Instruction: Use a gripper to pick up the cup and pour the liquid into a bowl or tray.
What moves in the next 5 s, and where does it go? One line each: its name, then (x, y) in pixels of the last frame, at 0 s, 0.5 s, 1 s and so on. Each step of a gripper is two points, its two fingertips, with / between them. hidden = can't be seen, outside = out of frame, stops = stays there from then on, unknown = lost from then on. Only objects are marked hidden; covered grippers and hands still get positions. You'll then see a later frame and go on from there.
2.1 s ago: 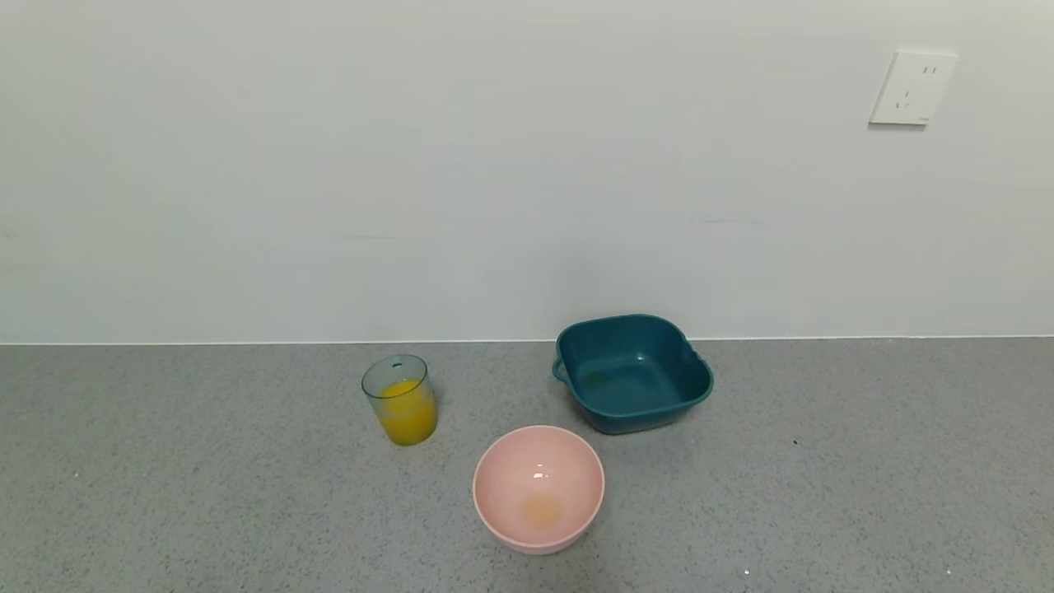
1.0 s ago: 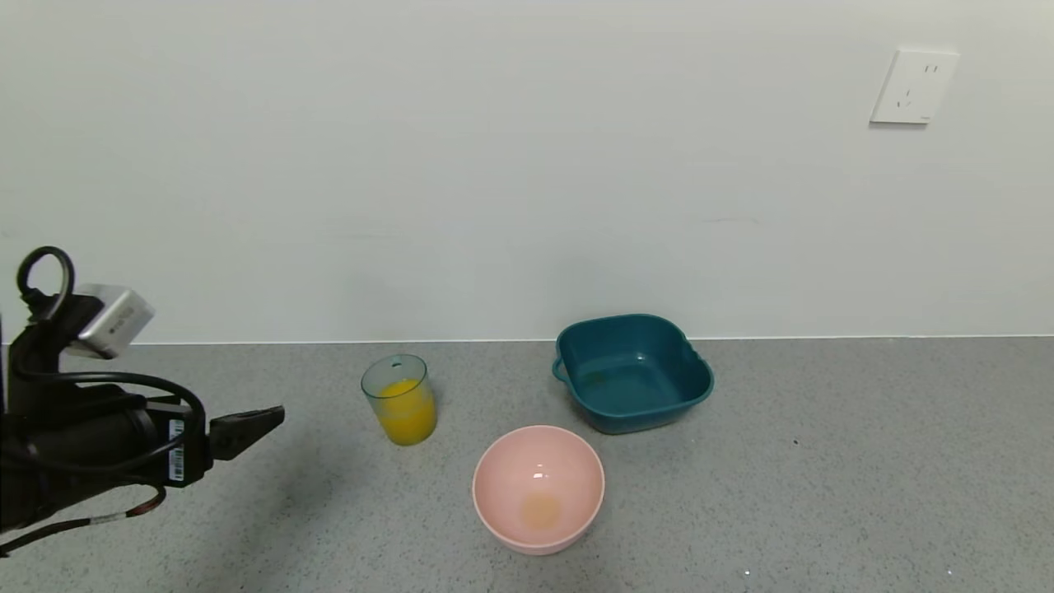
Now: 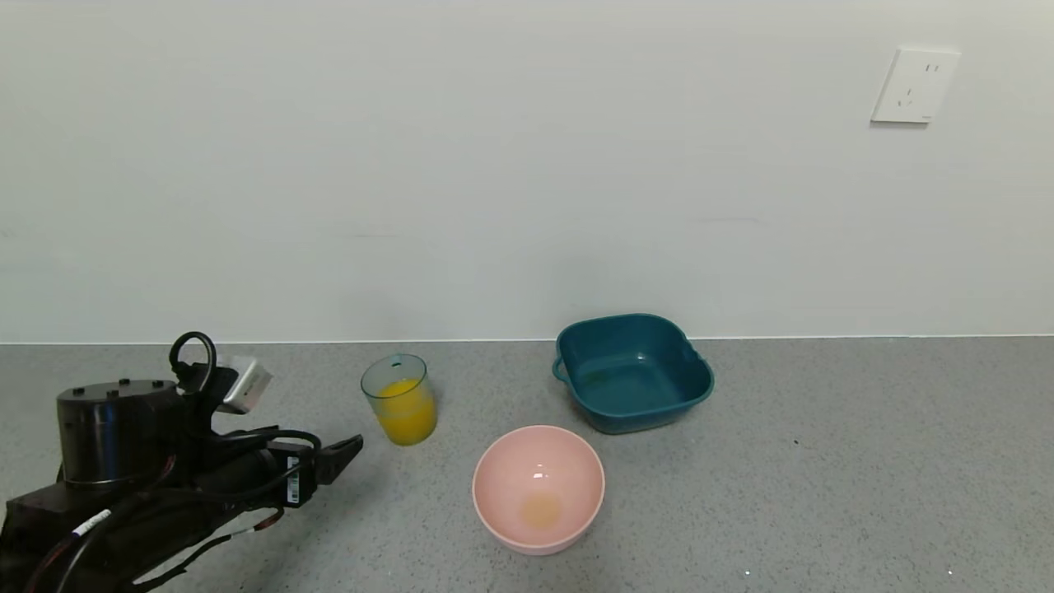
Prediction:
robot's left gripper: (273, 431)/(354, 439) (310, 437)/(384, 448) (334, 433)/(403, 444) (347, 414)/(413, 423) (360, 405)/(423, 413) (368, 399)/(430, 407) (372, 397)/(432, 404) (378, 395)/(439, 403) (386, 397)/(431, 403) stops

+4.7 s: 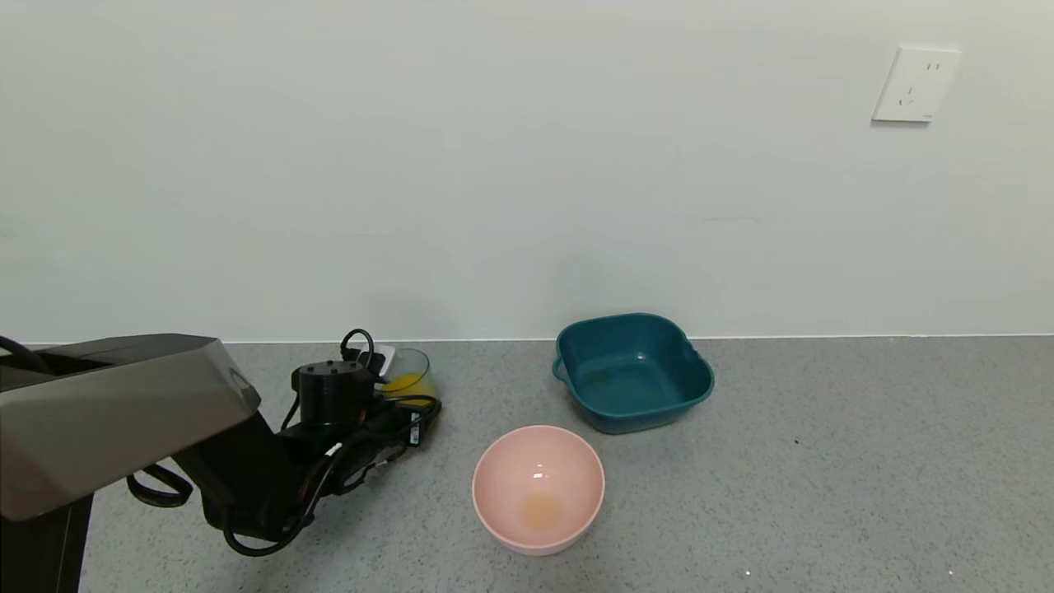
translucent blue cup: (405, 392) (398, 380) (390, 366) (378, 351) (377, 354) (399, 368) (423, 393) (437, 415) (450, 429) (455, 432) (460, 436)
robot's left gripper: (384, 397)/(430, 402) (379, 387)/(425, 392) (367, 370)/(415, 376) (351, 354)/(403, 365) (351, 356)/(405, 375) (369, 369)/(421, 402) (389, 388)/(436, 432) (398, 403)/(438, 454) (413, 412)/(445, 468) (408, 410)/(432, 468) (411, 413)/(429, 472)

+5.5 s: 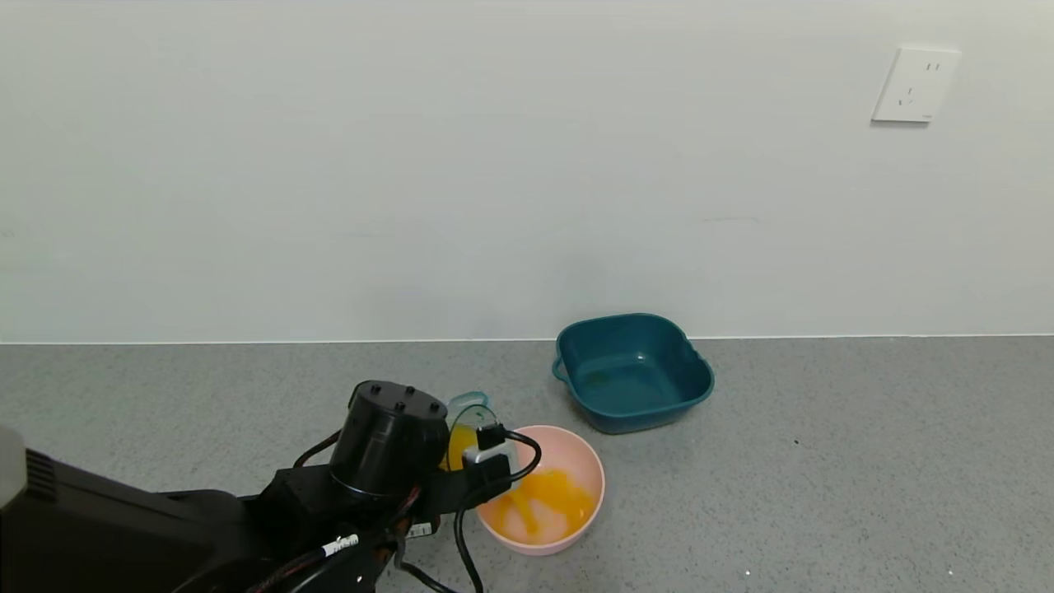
translucent blue cup: (464, 438) (466, 434) (470, 428) (476, 423) (480, 423) (484, 423) (487, 420) (501, 415) (497, 416) (488, 409) (464, 392)
robot's left gripper: (416, 407)/(427, 468) (415, 397)/(418, 458) (425, 380)/(416, 441) (439, 368)/(416, 425) (449, 366)/(422, 423) (453, 368)/(426, 425) (452, 365)/(429, 423) (453, 368)/(451, 431) (441, 383)/(451, 447) (438, 390)/(467, 449) (412, 384)/(462, 429)

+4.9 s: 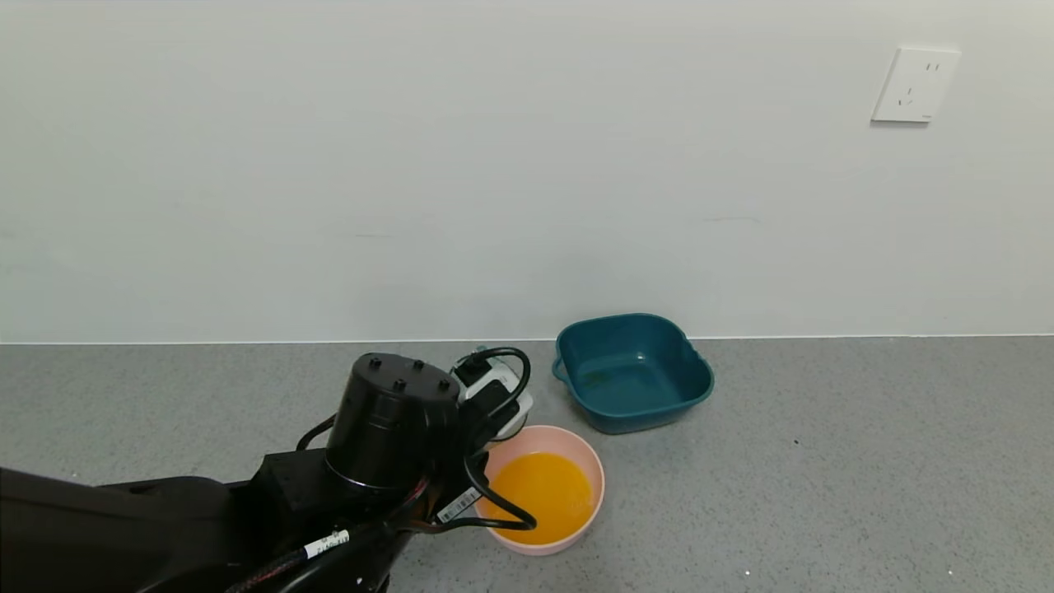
translucent blue cup: (479, 400) (423, 370) (379, 362) (367, 373) (371, 381) (383, 414) (385, 422) stops
robot's left gripper: (425, 389)/(471, 438) (372, 367)/(432, 396) (340, 371)/(403, 384) (333, 390)/(393, 397) (343, 396)/(399, 401) (354, 427)/(407, 433) (356, 432)/(408, 438) (356, 433)/(408, 440) (350, 432)/(414, 440) (347, 432)/(416, 440) (338, 438)/(411, 446)

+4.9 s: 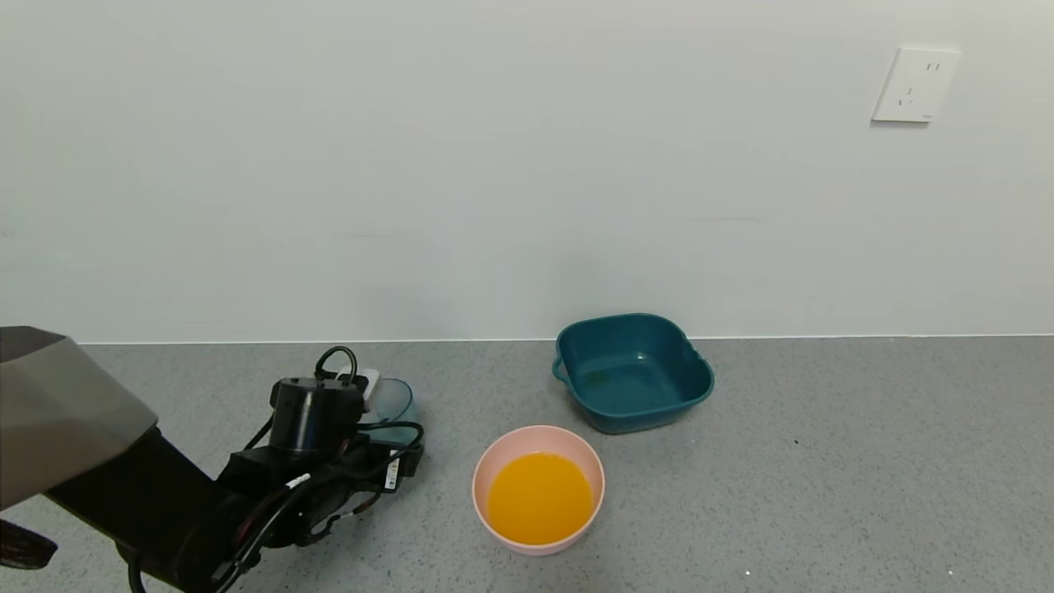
robot's left gripper: (339, 437)/(412, 446) (310, 448)/(391, 457) (265, 451)/(357, 462) (223, 462)/(324, 475) (206, 482)/(307, 503) (170, 514)/(256, 558) (86, 587)/outside outside outside outside outside

